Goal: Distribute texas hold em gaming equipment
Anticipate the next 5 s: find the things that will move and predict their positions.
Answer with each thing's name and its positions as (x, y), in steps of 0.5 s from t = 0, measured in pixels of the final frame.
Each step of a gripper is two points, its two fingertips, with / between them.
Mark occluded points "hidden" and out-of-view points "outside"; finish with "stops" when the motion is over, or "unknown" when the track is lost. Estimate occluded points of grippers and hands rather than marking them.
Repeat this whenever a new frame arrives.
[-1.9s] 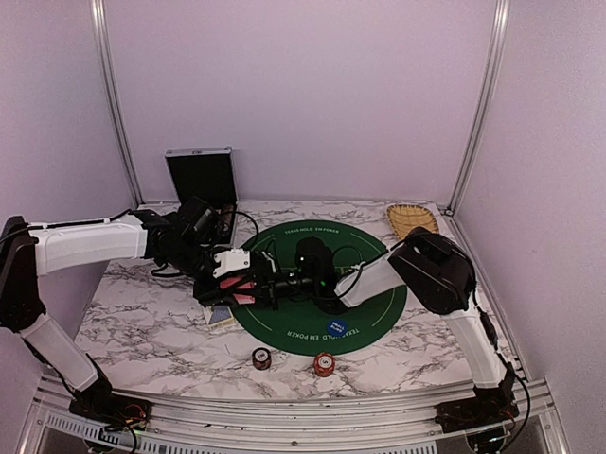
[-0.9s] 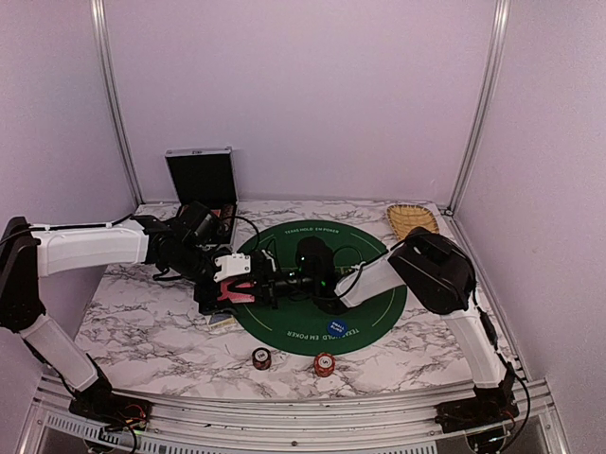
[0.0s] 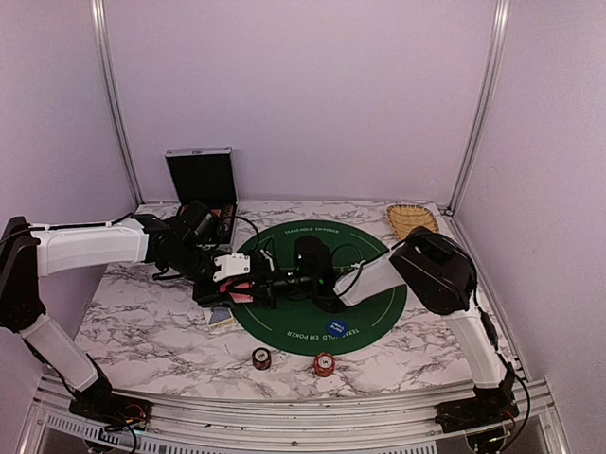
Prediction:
small red chip stack: (325, 360) (325, 360) (325, 360) (325, 360) (325, 360) hidden hidden hidden hidden hidden (333, 252)
robot's left gripper: (234, 282)/(234, 306) (232, 284)/(231, 308) (230, 284)/(229, 308) (226, 285)/(226, 308) stops
robot's right gripper: (229, 290)/(230, 294) (232, 279)/(238, 294) (260, 269)/(271, 290) (298, 280)/(321, 284) (303, 351)/(328, 330) (311, 368)/(335, 342) (313, 373)/(333, 352) (318, 368)/(329, 356) (314, 362)/(325, 350) (317, 284)/(331, 278) (327, 251)/(340, 248)

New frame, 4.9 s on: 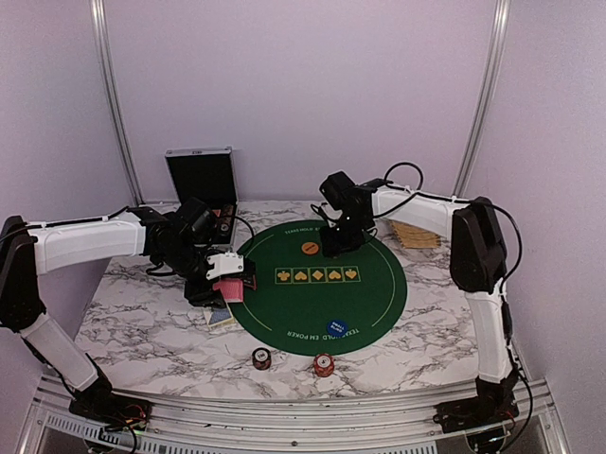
robot's right gripper: (326, 254)/(338, 251) (328, 250)/(340, 248) (325, 253)/(337, 251) (323, 252)/(343, 249) (317, 249)/(345, 241) (309, 341)/(339, 319) (305, 369)/(332, 346) (312, 372)/(333, 353) (315, 373)/(334, 356) (315, 370)/(331, 355) (317, 368)/(328, 358)

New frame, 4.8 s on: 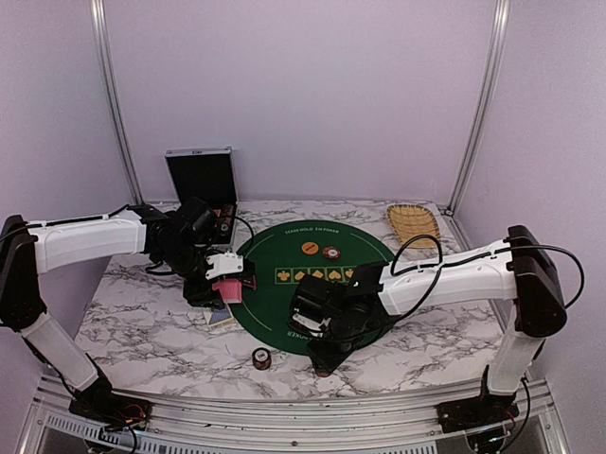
red-backed card deck: (227, 289) (225, 289) (223, 289) (217, 291) (212, 292) stops
small red chip stack: hidden hidden (289, 311) (270, 305) (262, 304) stops
robot's left gripper: (222, 284)/(222, 307) (221, 285)/(222, 308) (220, 284)/(220, 307) (210, 286)/(211, 309) stops
robot's right gripper: (317, 368)/(329, 358) (308, 357)/(320, 346) (288, 321)/(300, 312) (265, 309)/(278, 303) (257, 307)/(269, 301) (254, 306)/(269, 298) (252, 306)/(272, 296) (257, 293)/(281, 280) (308, 312)/(333, 297) (319, 362)/(343, 344) (310, 373)/(333, 356)

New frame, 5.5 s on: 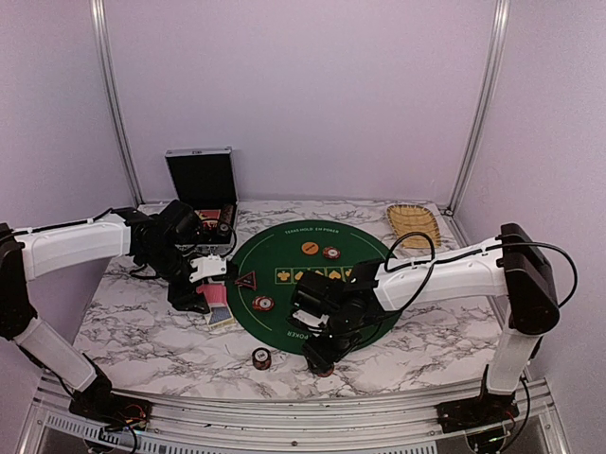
small red chip stack: (324, 365) (324, 365) (324, 363) (331, 351) (353, 324) (369, 319) stops
robot's right gripper: (311, 371)/(329, 357) (311, 372)/(329, 358) (316, 370)/(327, 361) (316, 361)/(329, 351) (342, 321)/(355, 315) (361, 319)/(374, 315) (359, 323)/(374, 318) (358, 317)/(382, 309) (281, 330)/(310, 308) (253, 361)/(277, 335) (256, 370)/(276, 346)

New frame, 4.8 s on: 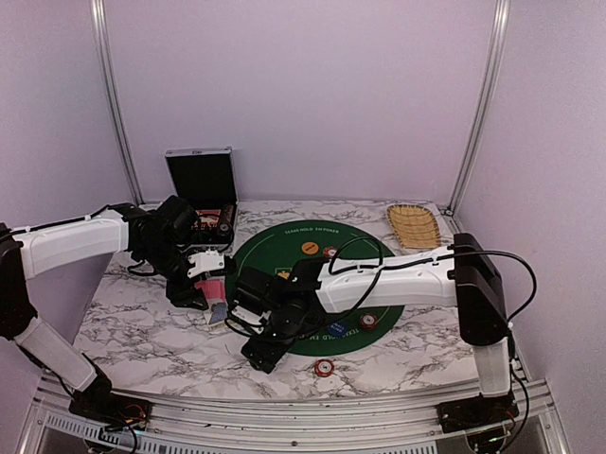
small black chip stack: hidden hidden hidden hidden hidden hidden hidden (321, 268) (357, 246) (353, 251) (353, 251)
robot's right gripper: (254, 368)/(276, 343) (257, 369)/(273, 349) (256, 369)/(271, 351) (255, 365)/(267, 351) (255, 365)/(267, 351) (255, 365)/(265, 354) (268, 338)/(279, 327) (315, 268)/(329, 263) (352, 247)/(364, 245) (349, 252)/(361, 250) (345, 247)/(362, 245)

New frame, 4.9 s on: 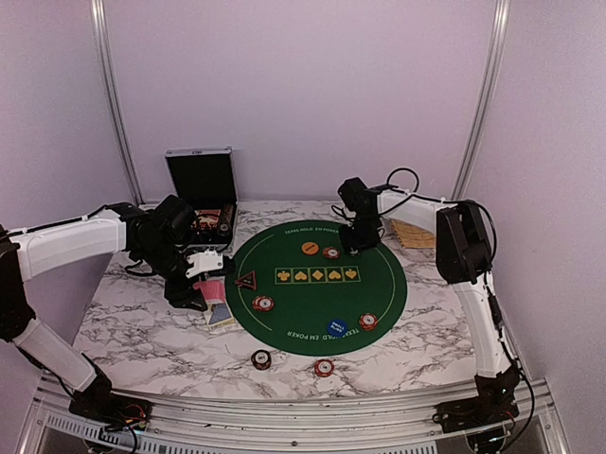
robot's right gripper: (346, 251)/(362, 248) (334, 234)/(357, 229) (272, 328)/(296, 305) (254, 369)/(274, 341) (251, 369)/(266, 346) (253, 368)/(263, 352) (253, 368)/(263, 351) (254, 367)/(263, 351) (256, 367)/(265, 352) (255, 362)/(263, 349) (258, 335)/(268, 323)

